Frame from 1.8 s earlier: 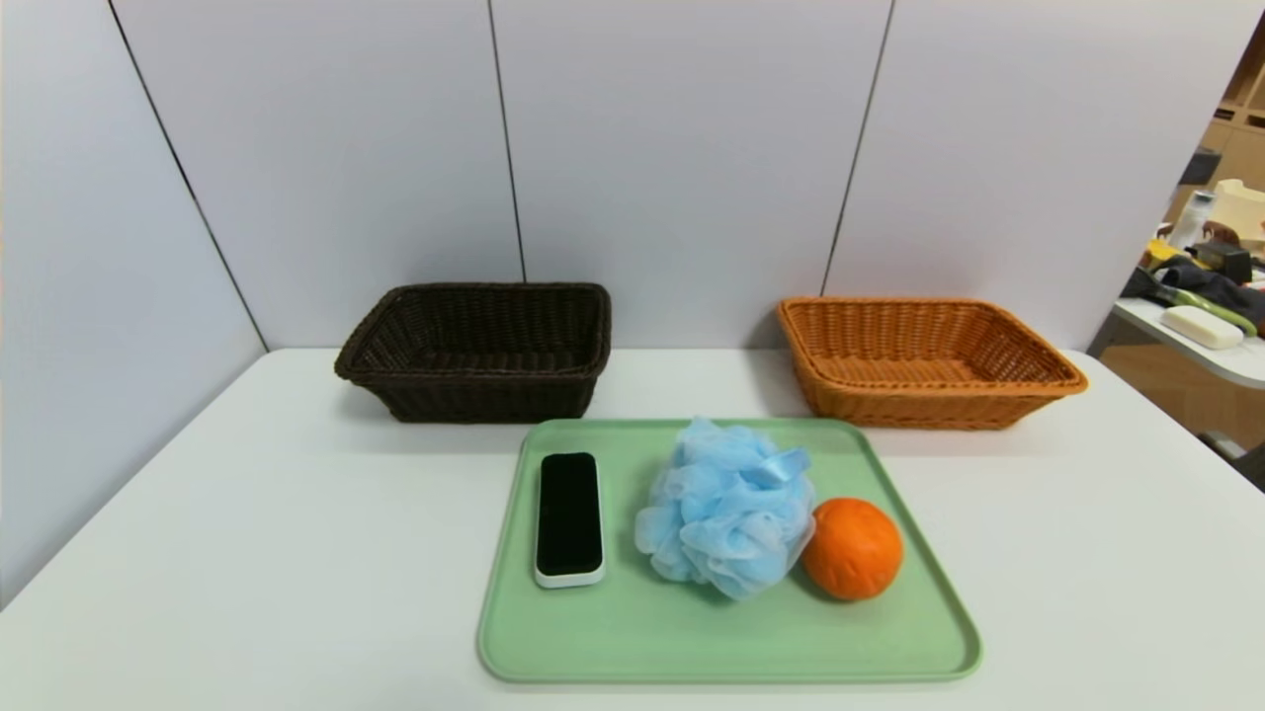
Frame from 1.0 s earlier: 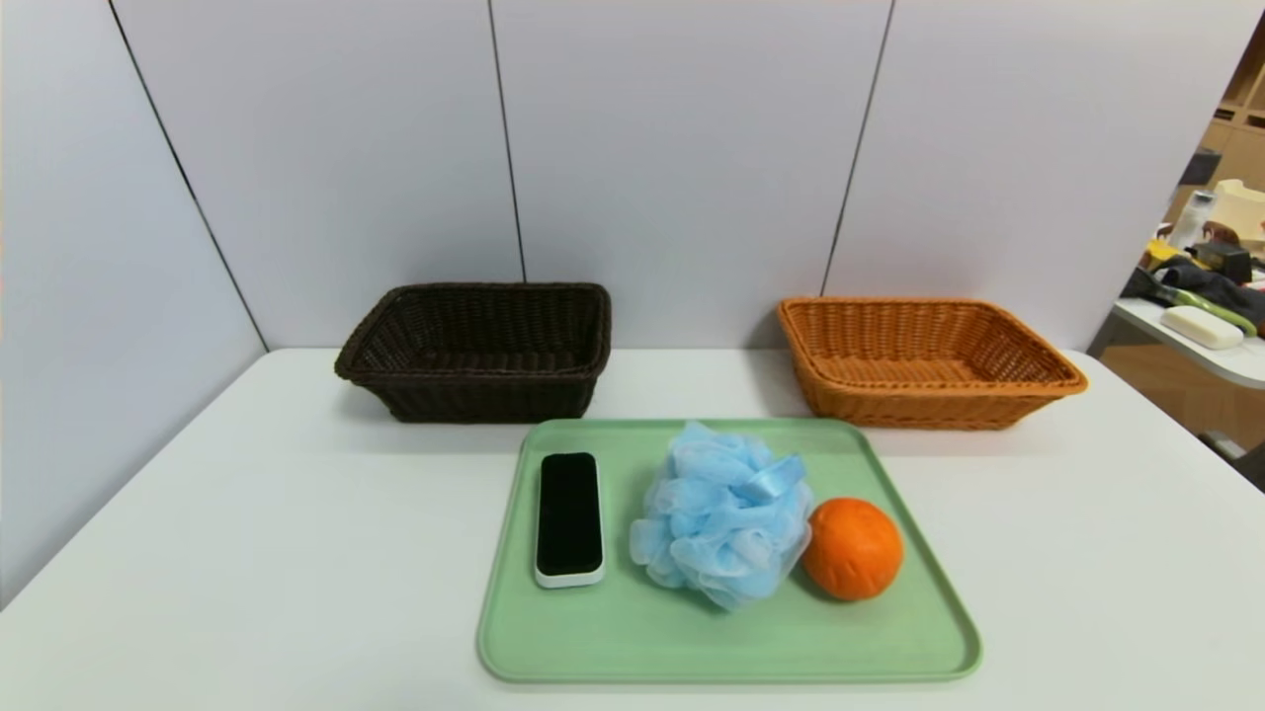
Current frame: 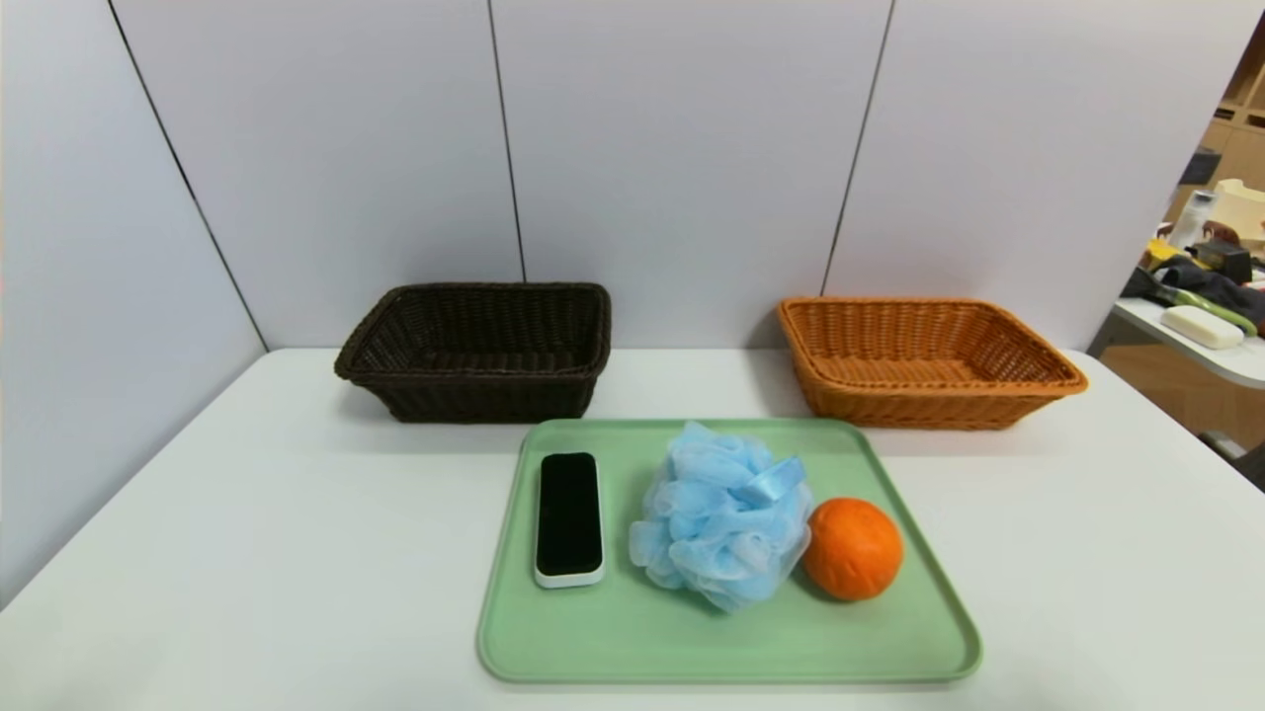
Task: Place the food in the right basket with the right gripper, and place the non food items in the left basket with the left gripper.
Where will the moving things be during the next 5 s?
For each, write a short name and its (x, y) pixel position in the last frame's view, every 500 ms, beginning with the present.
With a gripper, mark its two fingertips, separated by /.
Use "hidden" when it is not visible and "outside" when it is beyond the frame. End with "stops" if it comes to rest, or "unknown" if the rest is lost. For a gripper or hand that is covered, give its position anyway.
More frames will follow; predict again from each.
robot's left gripper: outside outside/(131, 420) (168, 387)/(287, 393) (242, 406)/(353, 419) (249, 411)/(364, 432) (257, 410)/(371, 431) (264, 402)/(377, 423) stops
robot's right gripper: outside (1199, 419)/outside (1011, 443)/(1105, 414) (959, 541)/(1044, 499) (902, 574)/(984, 524) (845, 581)/(926, 527) (825, 597)/(903, 543) (819, 593)/(897, 540) (808, 586)/(885, 534) (816, 581)/(869, 546) (828, 575)/(881, 540)

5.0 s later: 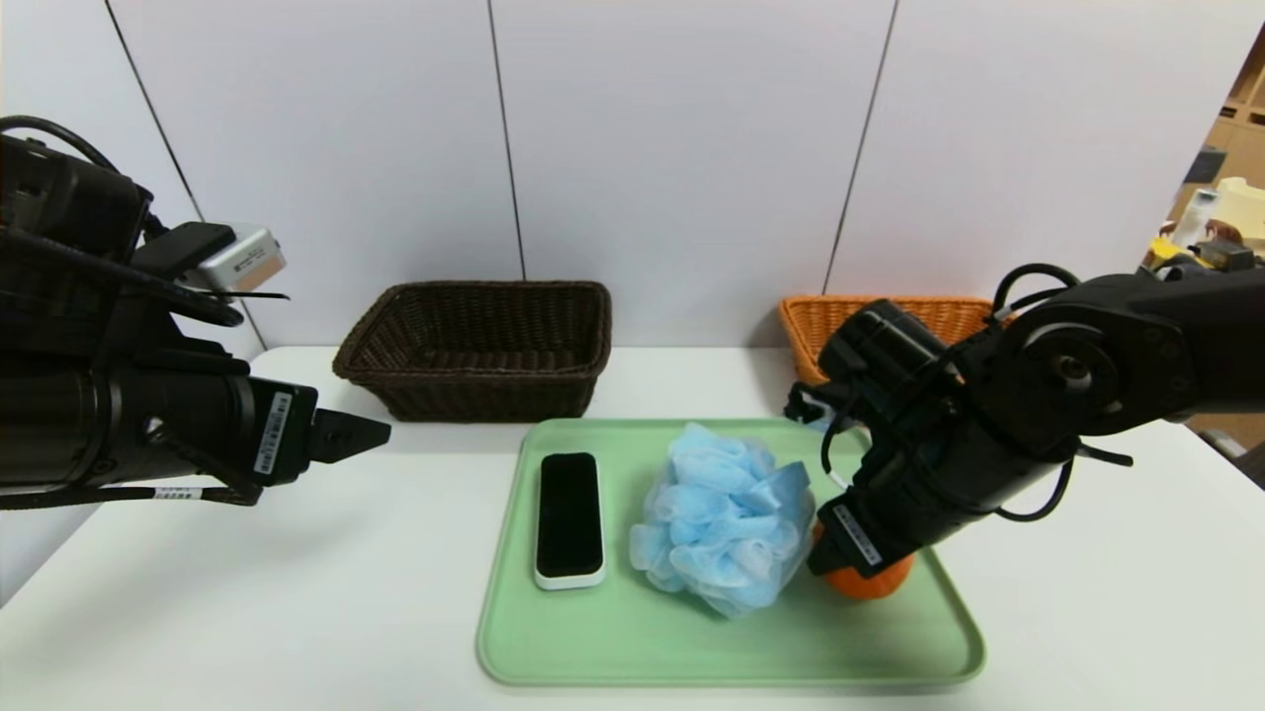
orange fruit: (864, 549) (900, 503) (974, 381) (1004, 288) (1025, 212) (995, 244) (977, 271) (980, 276) (971, 275) (960, 280) (955, 292)
robot's left gripper: (272, 406)/(384, 427) (287, 406)/(398, 430) (318, 403)/(426, 429) (376, 404)/(479, 435) (427, 411)/(530, 443) (475, 442)/(581, 469) (506, 466)/(611, 486) (526, 484)/(628, 502) (530, 503)/(630, 520) (530, 509)/(629, 527) (529, 512)/(628, 531)
robot's right gripper: (828, 575)/(881, 540) (862, 538)/(920, 503) (934, 405)/(1006, 376) (988, 256)/(1071, 244) (975, 232)/(1047, 226) (957, 262)/(1019, 260) (943, 284)/(1003, 281) (944, 285)/(1003, 283) (939, 278)/(996, 277) (923, 292)/(979, 291) (923, 302)/(978, 300)

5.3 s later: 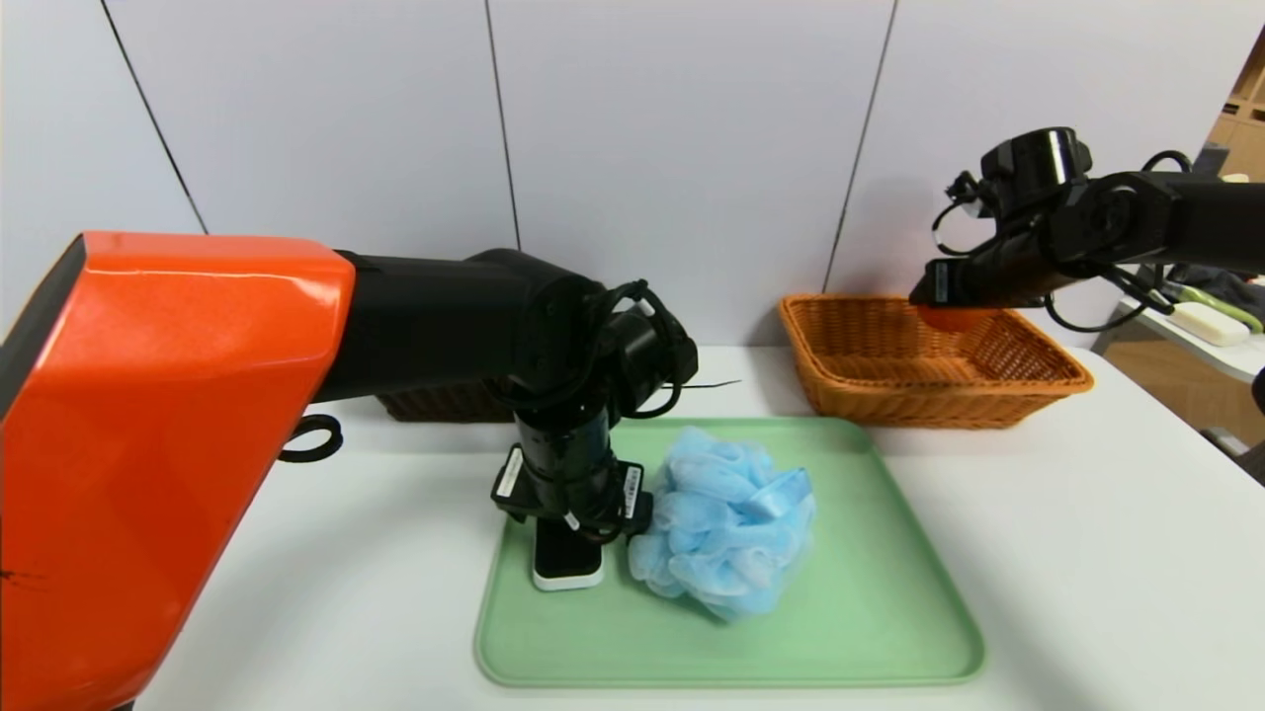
orange fruit: (955, 298) (879, 353) (899, 362) (919, 366) (939, 369) stops
black and white phone-like device: (569, 519) (569, 519) (567, 519) (564, 519) (561, 519) (537, 458) (470, 367) (476, 295) (498, 282) (490, 311) (490, 342)
robot's left gripper: (529, 514)/(627, 533) (527, 515)/(626, 534) (528, 521)/(627, 540) (552, 527)/(609, 536) (539, 521)/(598, 531) (510, 461)/(576, 468) (441, 377)/(509, 381) (449, 303)/(509, 302) (474, 292)/(523, 289) (468, 315)/(514, 312) (456, 315)/(518, 312)
robot's right gripper: (919, 308)/(982, 305) (903, 311)/(979, 308) (904, 306)/(985, 303) (910, 300)/(994, 297) (913, 298)/(999, 295) (934, 300)/(1028, 295) (1025, 295)/(1150, 283) (1226, 373)/outside outside outside outside

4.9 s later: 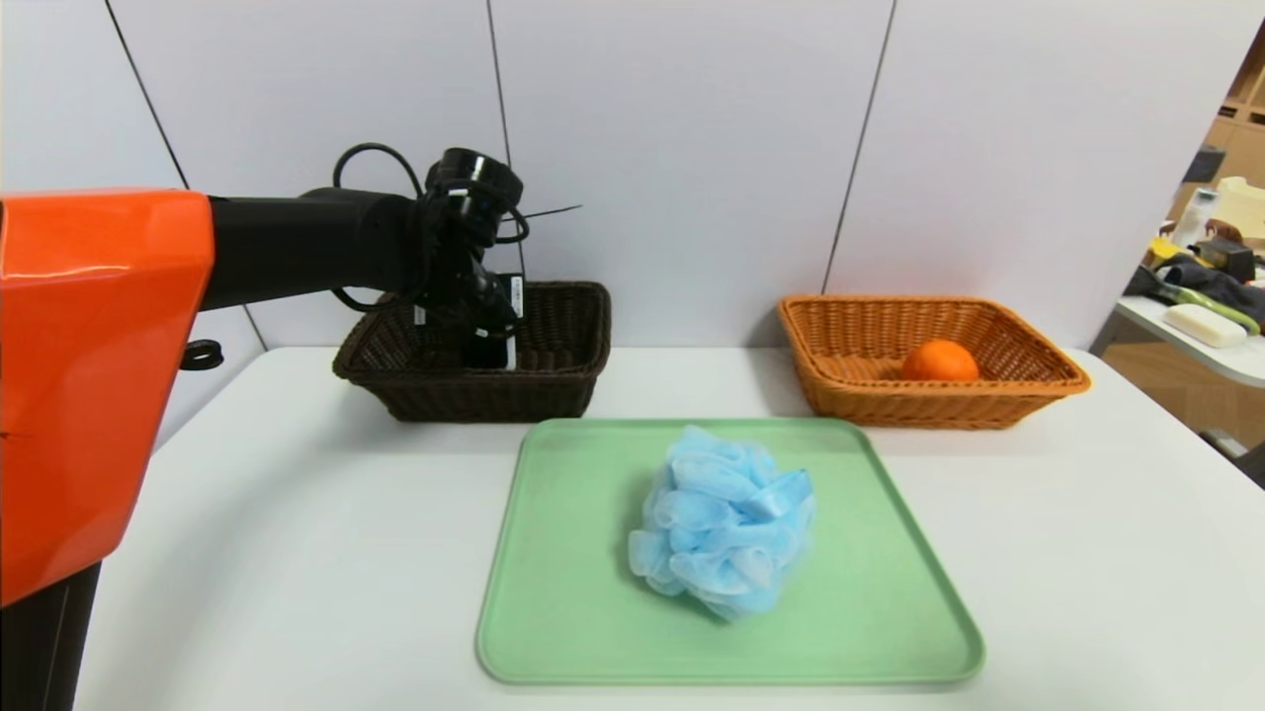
robot's left gripper: (460, 316)/(515, 313) (442, 305)/(515, 301) (469, 278)/(564, 294) (519, 337)/(629, 379) (582, 414)/(698, 483) (648, 450)/(761, 523) (665, 472)/(771, 542) (684, 483)/(785, 550) (695, 499)/(790, 564) (689, 515)/(779, 577) (706, 529)/(748, 558)
robot's right gripper: outside outside outside outside outside outside outside outside (1256, 428)/outside (1219, 434)/outside (1208, 434)/outside

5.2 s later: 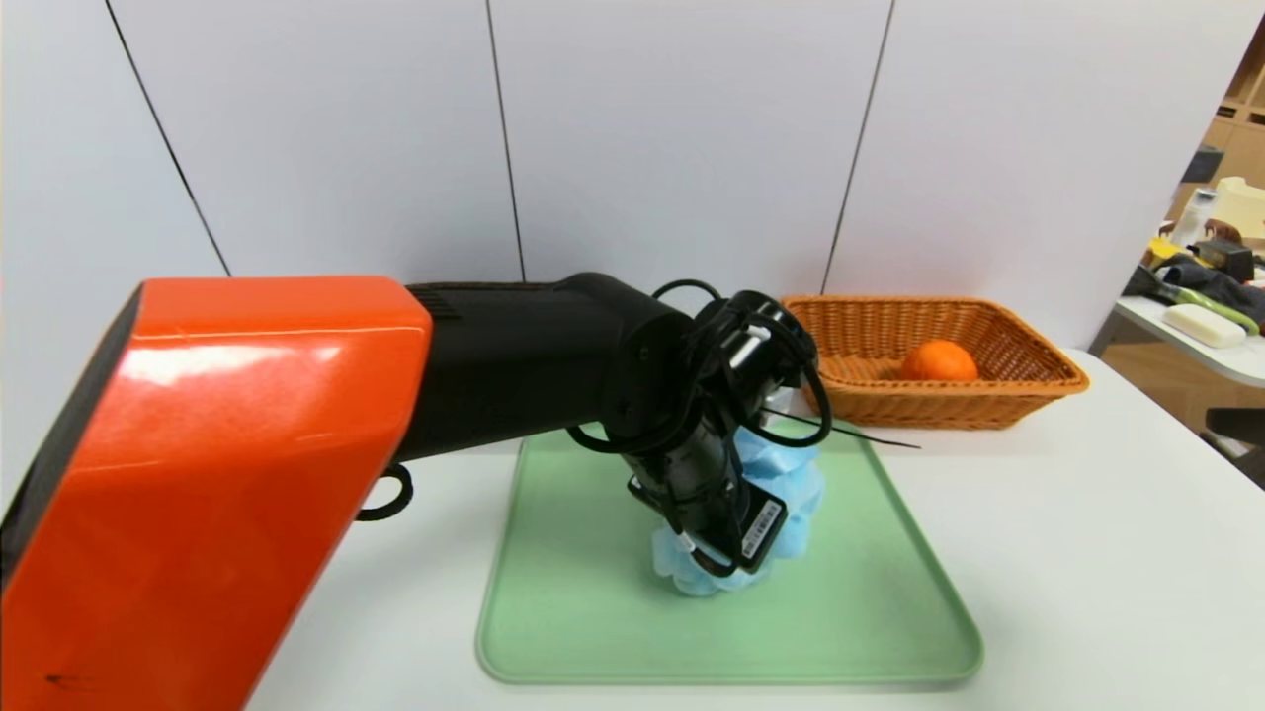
blue bath pouf: (735, 506) (728, 426) (613, 295) (519, 268) (461, 270) (459, 301) (457, 329) (445, 331) (432, 333) stops
robot's left gripper: (712, 524)/(742, 543) (701, 451)/(734, 468) (610, 323)/(642, 328) (476, 282)/(504, 283) (457, 298)/(482, 298) (440, 310)/(487, 309) (428, 314)/(496, 312) (414, 294)/(494, 292) (322, 249)/(426, 255) (178, 264)/(313, 255) outside/(97, 366)
robot's right gripper: (1210, 435)/outside (1195, 444)/outside (1071, 387)/(1183, 376) (970, 358)/(1073, 351) (970, 361)/(1073, 357) (981, 360)/(1086, 356) (982, 359)/(1087, 356) (984, 358)/(1090, 355) (1005, 373)/(1120, 368) (1064, 402)/(1190, 397) (1193, 446)/outside

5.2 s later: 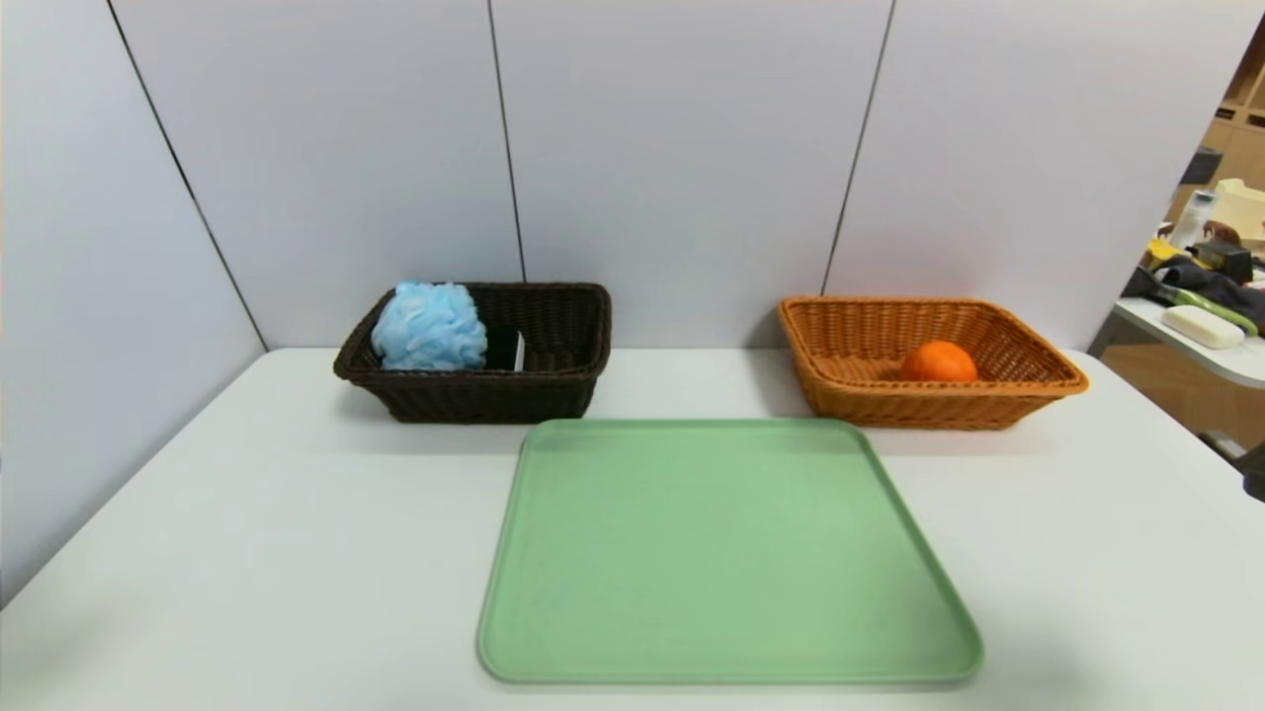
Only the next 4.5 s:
robot's left gripper: outside/(4, 439) outside outside outside outside outside outside outside outside outside
robot's right gripper: (1247, 493)/outside outside outside outside outside outside outside outside stops

